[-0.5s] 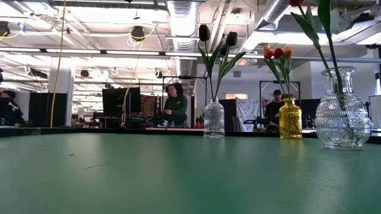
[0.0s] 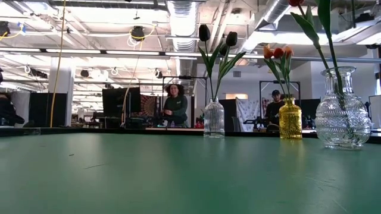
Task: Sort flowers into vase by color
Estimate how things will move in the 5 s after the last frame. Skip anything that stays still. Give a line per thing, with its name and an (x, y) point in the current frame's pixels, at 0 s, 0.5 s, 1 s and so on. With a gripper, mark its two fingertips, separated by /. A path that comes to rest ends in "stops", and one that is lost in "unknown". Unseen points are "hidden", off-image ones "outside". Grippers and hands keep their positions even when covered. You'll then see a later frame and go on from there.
red tulip with green stem: (353, 11) (348, 17) (342, 23) (337, 29) (334, 35) (331, 41) (328, 46) stops
robot's left gripper: outside outside outside outside outside outside outside outside outside outside (119, 13)/(118, 2)
robot's right gripper: outside outside outside (327, 0)/(326, 2) (328, 6)/(325, 10) outside/(324, 6) outside outside outside (278, 21)/(278, 21) (301, 45)/(301, 45)

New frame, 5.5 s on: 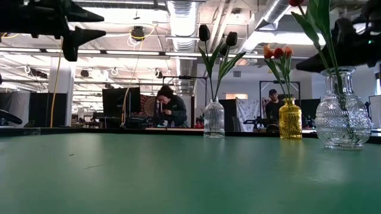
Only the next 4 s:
robot's left gripper: (107, 34)/(106, 22) (107, 44)/(105, 32) (107, 59)/(105, 49) (107, 72)/(106, 64) stops

